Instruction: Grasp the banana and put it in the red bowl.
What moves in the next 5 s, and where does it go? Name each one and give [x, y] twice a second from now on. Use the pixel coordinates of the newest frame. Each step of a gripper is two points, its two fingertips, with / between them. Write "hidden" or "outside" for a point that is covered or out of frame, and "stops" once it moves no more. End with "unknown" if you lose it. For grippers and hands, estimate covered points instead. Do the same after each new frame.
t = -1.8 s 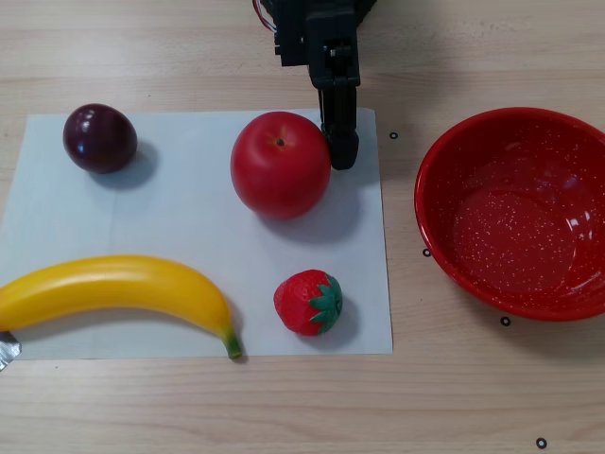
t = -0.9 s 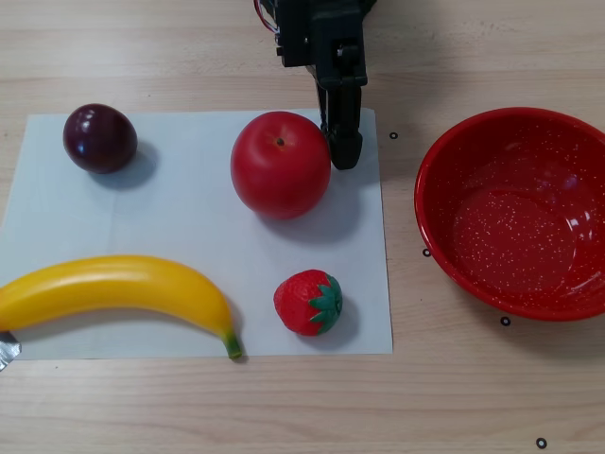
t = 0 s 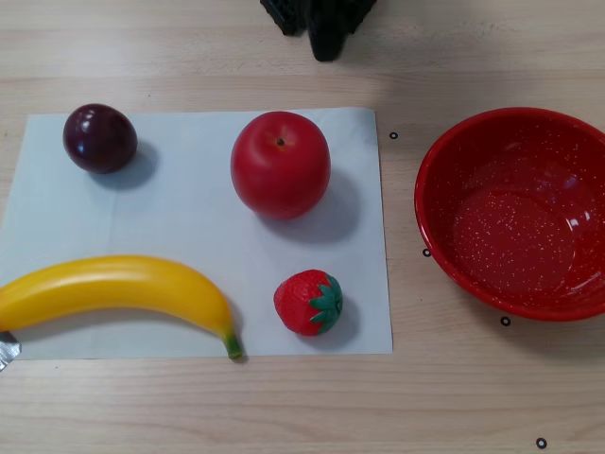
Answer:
yellow banana: [115, 289] [115, 289] [115, 289] [115, 289] [115, 289] [115, 289] [115, 289] [115, 289] [115, 284] [115, 259] [109, 204]
black robot gripper: [327, 60]/[323, 55] [266, 47]/[270, 43] [191, 110]/[203, 99] [127, 186]/[155, 142] [95, 267]/[144, 169] [96, 311]/[144, 199] [107, 329]/[150, 217] [111, 329]/[147, 239] [116, 323]/[145, 253] [120, 296]/[148, 230] [115, 241]/[147, 174]

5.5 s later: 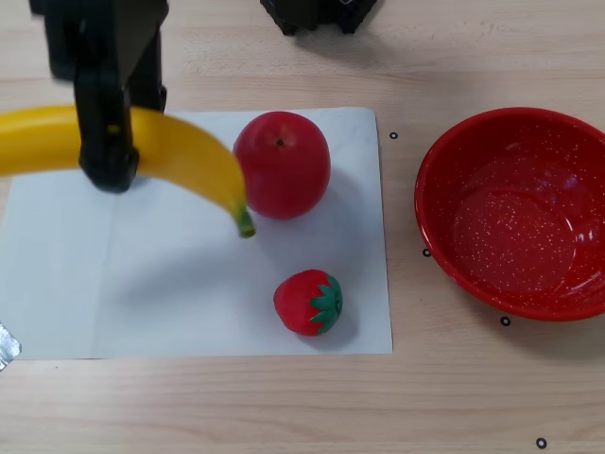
yellow banana: [102, 149] [266, 114] [425, 81] [551, 64] [565, 175] [516, 165] [531, 165] [530, 162] [524, 159] [535, 165] [526, 160]
black robot gripper: [110, 185]/[147, 118] [291, 144]/[280, 84] [466, 104]/[410, 53] [595, 83]/[510, 50] [603, 125]/[527, 99] [564, 114]/[520, 96] [504, 73]/[483, 64] [413, 91]/[401, 84] [380, 152]/[370, 145] [363, 184]/[355, 177] [351, 186]/[345, 179]

